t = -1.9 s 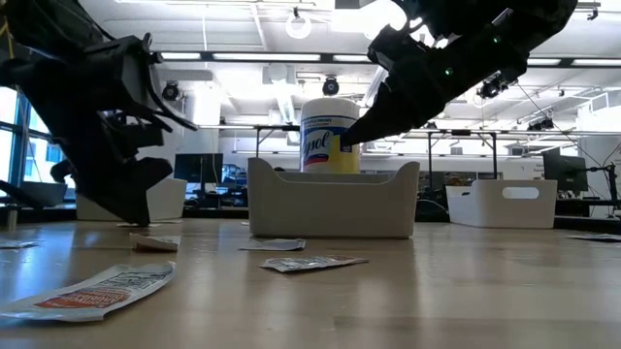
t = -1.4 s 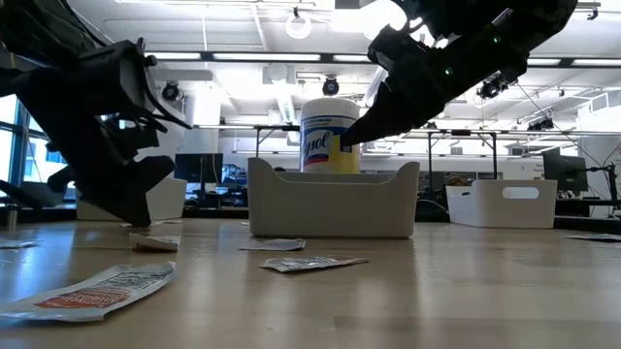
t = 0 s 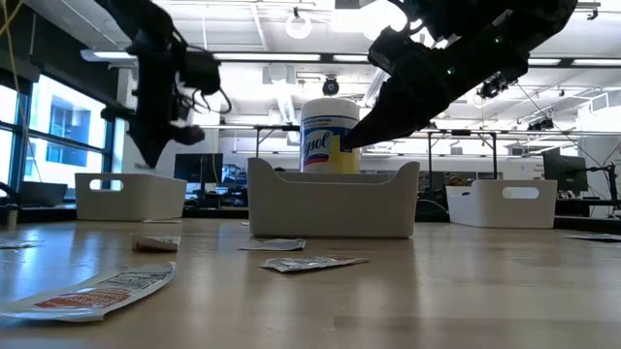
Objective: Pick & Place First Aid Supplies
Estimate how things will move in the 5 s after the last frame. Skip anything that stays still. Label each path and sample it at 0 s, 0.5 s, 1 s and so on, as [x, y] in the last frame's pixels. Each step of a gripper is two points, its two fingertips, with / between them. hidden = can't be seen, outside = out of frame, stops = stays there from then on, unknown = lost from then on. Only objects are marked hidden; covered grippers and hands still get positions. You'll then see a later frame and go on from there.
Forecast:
small white packet: [249, 223] [249, 223] [249, 223] [249, 223] [249, 223] [249, 223] [223, 201] [196, 180] [170, 158] [146, 159] [131, 159]
robot's left gripper: [152, 164]/[152, 164] [147, 188]/[150, 189] [169, 152]/[180, 154] [229, 189]/[241, 188] [242, 212]/[255, 211] [242, 218]/[255, 215] [243, 222]/[248, 221] [245, 197]/[245, 197] [161, 146]/[161, 146] [133, 174]/[133, 174] [131, 165]/[141, 166]
robot's right gripper: [346, 142]/[346, 145] [356, 158]/[356, 159] [354, 154]/[354, 156] [347, 144]/[348, 147] [348, 144]/[349, 148] [348, 144]/[349, 148] [348, 144]/[349, 148] [350, 146]/[350, 150] stops

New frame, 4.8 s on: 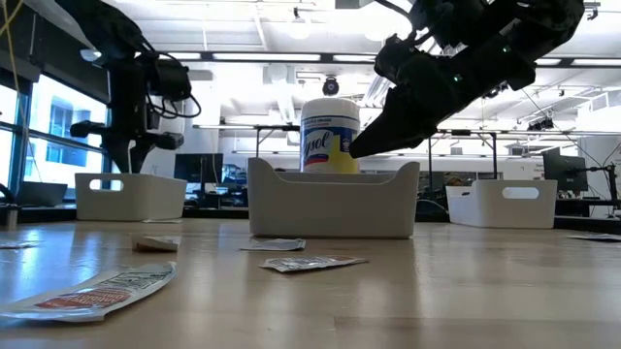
small white packet: hidden hidden hidden hidden hidden hidden hidden hidden hidden [138, 96] [181, 113]
robot's left gripper: [128, 175]/[135, 176] [171, 130]/[179, 127] [127, 113]/[126, 106] outside outside outside outside outside outside [67, 96]/[67, 96] [166, 113]/[166, 113]
robot's right gripper: [351, 149]/[352, 153] [351, 149]/[352, 153] [352, 149]/[352, 153] [344, 137]/[344, 141] [339, 129]/[340, 132] [338, 127]/[339, 131] [339, 128]/[340, 132] [339, 128]/[340, 132] [340, 127]/[340, 133] [342, 131]/[342, 137] [355, 97]/[354, 102]

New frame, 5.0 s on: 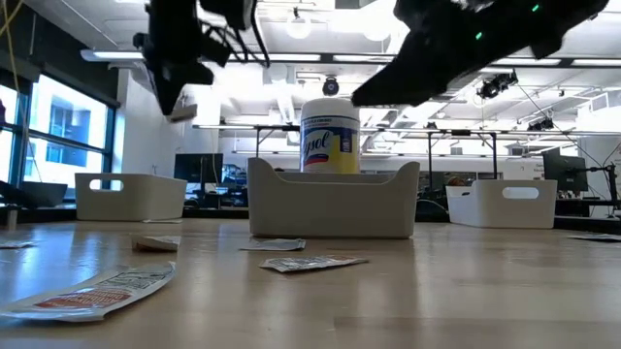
small white packet: [181, 113] [155, 144] [155, 171] hidden hidden hidden hidden hidden hidden hidden hidden
wrapped tan bandage: [162, 221] [162, 221] [162, 221] [162, 221] [162, 221] [162, 221] [163, 221] [160, 223] [142, 226] stops
robot's left gripper: [166, 113]/[166, 113] [147, 142]/[147, 142] [127, 179]/[128, 180] [154, 161]/[163, 164] [195, 185]/[205, 188] [173, 199]/[184, 205] [169, 218]/[170, 218] [177, 228]/[178, 229] [167, 212]/[168, 212] [178, 214]/[182, 215] [160, 224]/[172, 227]
robot's right gripper: [355, 97]/[354, 102] [385, 80]/[377, 87] [384, 80]/[377, 87] [376, 68]/[370, 75] [376, 68]/[370, 75] [377, 70]/[371, 76] stops

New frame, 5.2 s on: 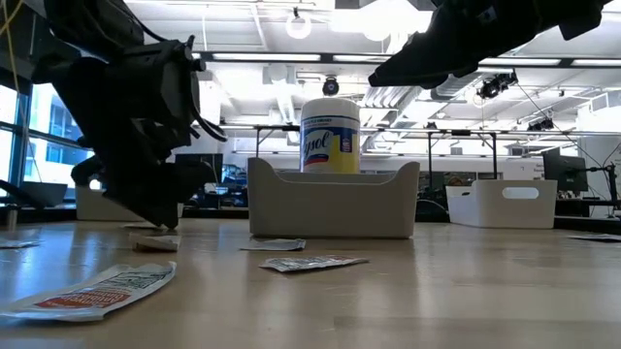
wrapped tan bandage: [146, 227] [148, 225] [152, 226] [153, 227] [153, 227] [153, 227] [153, 226] [163, 219] [185, 193] [214, 146] [236, 108]
robot's left gripper: [159, 228]/[171, 231] [159, 235]/[159, 235] [183, 212]/[183, 212] [155, 199]/[161, 200] [142, 199]/[158, 197] [138, 205]/[155, 204] [139, 227]/[154, 228] [146, 232]/[147, 232] [191, 186]/[191, 186] [228, 127]/[228, 127] [238, 115]/[238, 115]
robot's right gripper: [379, 73]/[373, 80] [379, 73]/[373, 79] [379, 73]/[373, 80] [380, 75]/[373, 81] [380, 75]/[373, 81] [378, 72]/[372, 78] [380, 75]/[373, 81] [380, 76]/[373, 82] [380, 75]/[373, 81] [318, 83]/[309, 71] [252, 110]/[248, 84]

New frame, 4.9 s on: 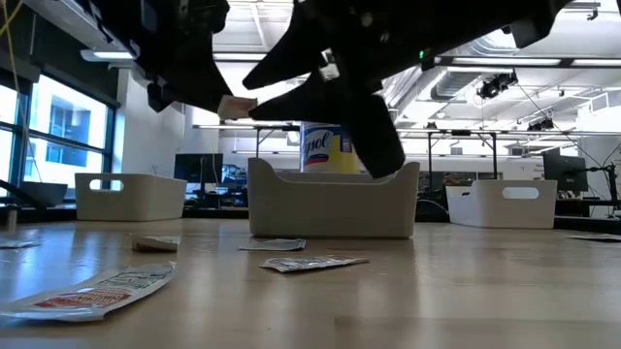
wrapped tan bandage: [238, 108] [238, 105] [265, 84] [393, 73] [469, 119] [483, 171] hidden hidden hidden hidden hidden
robot's left gripper: [239, 115]/[239, 114] [246, 114]/[246, 114] [246, 78]/[247, 70] [206, 94]/[206, 81] [203, 87]/[203, 73] [204, 86]/[203, 72] [204, 86]/[203, 72] [207, 84]/[208, 71] [210, 83]/[213, 70] [205, 86]/[206, 72] [205, 86]/[206, 73]
robot's right gripper: [258, 112]/[253, 85] [246, 97]/[246, 95] [247, 85]/[247, 85] [399, 54]/[399, 54] [463, 107]/[463, 106] [481, 169]/[481, 169] [491, 184]/[494, 179] [467, 146]/[469, 144] [574, 167]/[571, 164] [598, 204]/[592, 193] [619, 241]/[610, 231]

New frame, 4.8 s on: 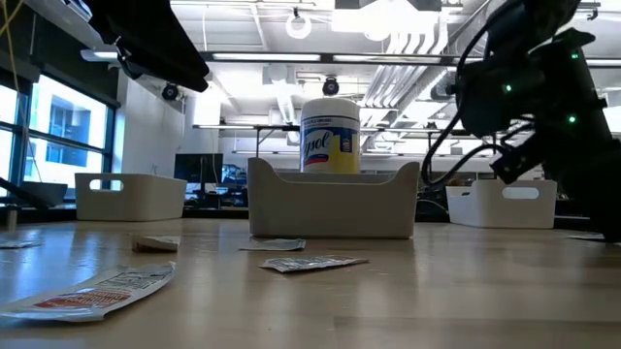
flat white wipe packet: [597, 238] [595, 236] [593, 224] [590, 205] [556, 124] [514, 29] [501, 17] [475, 13] [373, 18] [219, 76] [139, 144]
robot's left gripper: [205, 86]/[205, 73] [205, 86]/[206, 73] [207, 92]/[208, 80] [218, 81]/[219, 69] [301, 21]/[297, 3] [407, 36]/[423, 11] [459, 18]/outside outside [429, 4]/[429, 4] [204, 75]/[204, 75] [134, 153]/[134, 153]
robot's right gripper: [618, 235]/[608, 224] [614, 246]/[608, 240] [607, 233]/[607, 233] [616, 193]/[616, 193] [567, 116]/[566, 116] outside outside outside outside outside outside

